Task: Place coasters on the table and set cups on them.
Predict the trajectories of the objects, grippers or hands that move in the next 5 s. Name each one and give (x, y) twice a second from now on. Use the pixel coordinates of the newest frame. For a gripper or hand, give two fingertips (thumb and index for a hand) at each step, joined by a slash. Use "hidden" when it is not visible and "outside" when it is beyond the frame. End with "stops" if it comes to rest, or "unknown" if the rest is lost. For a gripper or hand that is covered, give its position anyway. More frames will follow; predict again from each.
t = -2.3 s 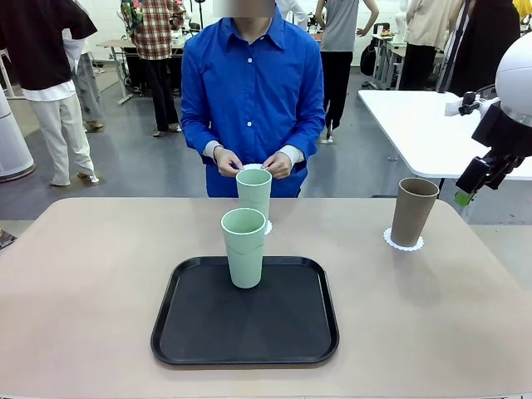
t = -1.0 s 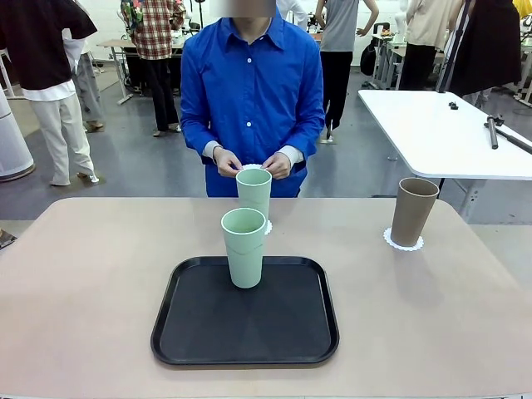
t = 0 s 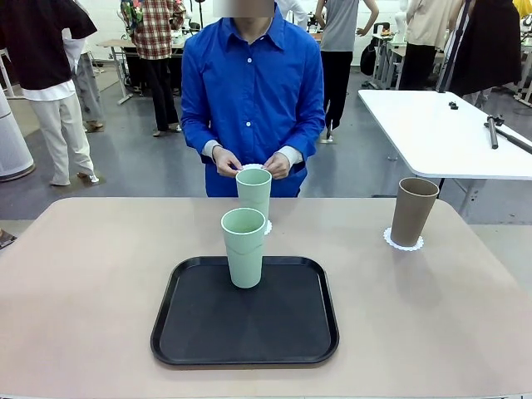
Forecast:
white paper coaster: (253, 170) (192, 175) (88, 229) (88, 232) (89, 236) stops
hand on the left: (241, 169)/(238, 173) (180, 173)/(180, 178) (83, 218)/(72, 215) (131, 211)/(121, 211) (178, 203)/(170, 206) (226, 196)/(219, 201) (224, 196)/(217, 202) (224, 198)/(219, 204) (219, 202)/(213, 209) (214, 206)/(207, 214) (210, 209)/(203, 218)
hand on the right: (263, 168)/(265, 172) (247, 162)/(254, 171) (246, 163)/(254, 171) (242, 168)/(246, 176) (237, 172)/(238, 180) (233, 177)/(230, 185) (230, 178)/(227, 188) (263, 191)/(263, 200) (277, 198)/(278, 207) (291, 205)/(293, 213) (302, 210)/(305, 219)
robot's left gripper: outside outside outside outside outside outside (33, 153)/(20, 177) (77, 215)/(54, 215) (101, 246)/(80, 235) (97, 243)/(77, 232) (99, 240)/(79, 229)

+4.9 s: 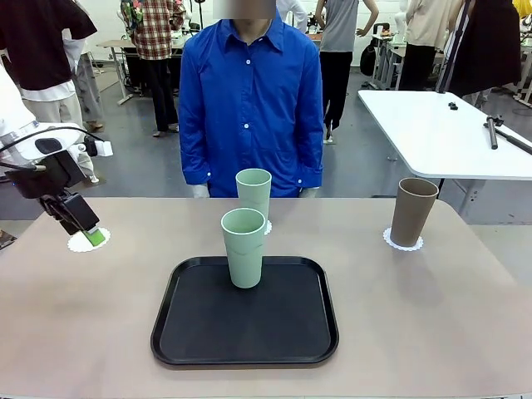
robot's left gripper: (98, 243)/(77, 232) (139, 202)/(129, 181) (185, 195)/(192, 179) (176, 210)/(195, 196) (174, 206)/(193, 192) (181, 238)/(199, 220) (201, 247)/(216, 226) (207, 252)/(222, 232) (220, 253)/(234, 233) (226, 259)/(240, 239) (228, 268)/(244, 248)

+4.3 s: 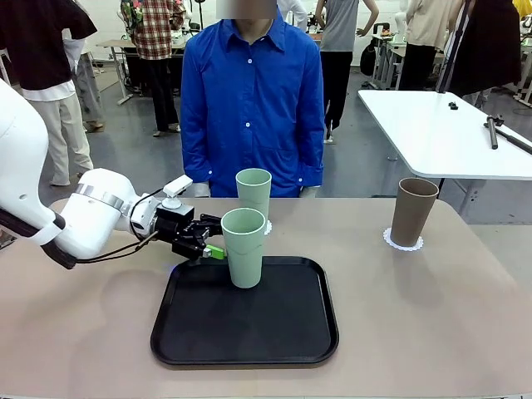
light green cup: (244, 247) (244, 247) (244, 247) (245, 247) (245, 248) (244, 250) (216, 215) (175, 188) (137, 183) (78, 178) (42, 166)
robot's left gripper: (225, 255)/(239, 236) (226, 266)/(242, 246) (232, 269)/(248, 248) (241, 271)/(257, 250) (248, 272)/(259, 258) (244, 274)/(259, 255) (218, 251)/(242, 230) (181, 204)/(207, 185) (165, 208)/(189, 189) (87, 203)/(104, 185) (50, 186)/(62, 173)

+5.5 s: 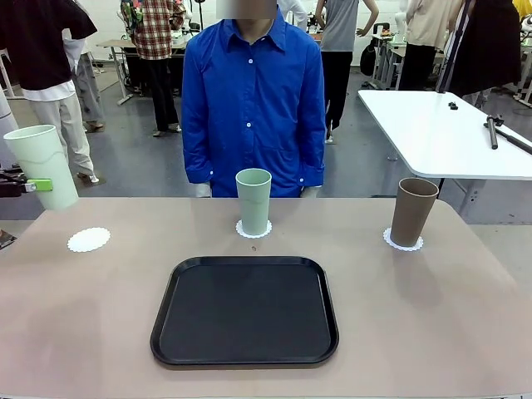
light green cup: (43, 166) (49, 170) (64, 187) (69, 196) (71, 203) (73, 209) (75, 211) stops
robot's left gripper: (52, 185)/(64, 173) (55, 187)/(66, 175) (72, 207)/(84, 192) (78, 218)/(91, 204) (79, 222)/(94, 208) (77, 229)/(92, 214) (79, 231)/(94, 215) (81, 231)/(95, 215) (79, 232)/(95, 215) stops

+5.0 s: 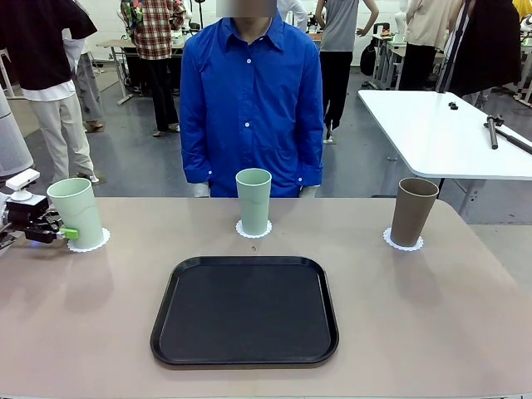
robot's left gripper: (78, 235)/(96, 217) (74, 237)/(94, 220) (69, 236)/(89, 218) (66, 235)/(86, 217) (50, 236)/(71, 218) (20, 207)/(27, 193) outside outside (34, 191)/(15, 178) stops

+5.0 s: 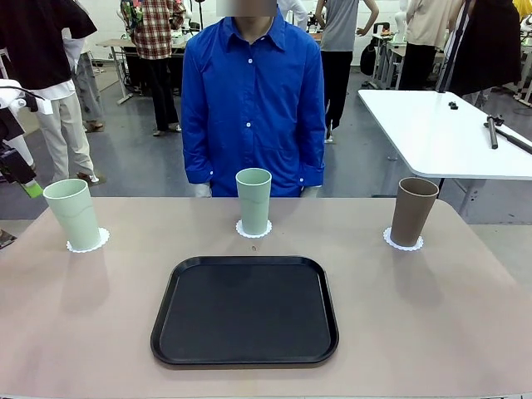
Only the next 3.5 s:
robot's left gripper: (36, 195)/(17, 181) (35, 198)/(16, 184) (19, 230)/outside (13, 205)/(8, 217) outside outside stops

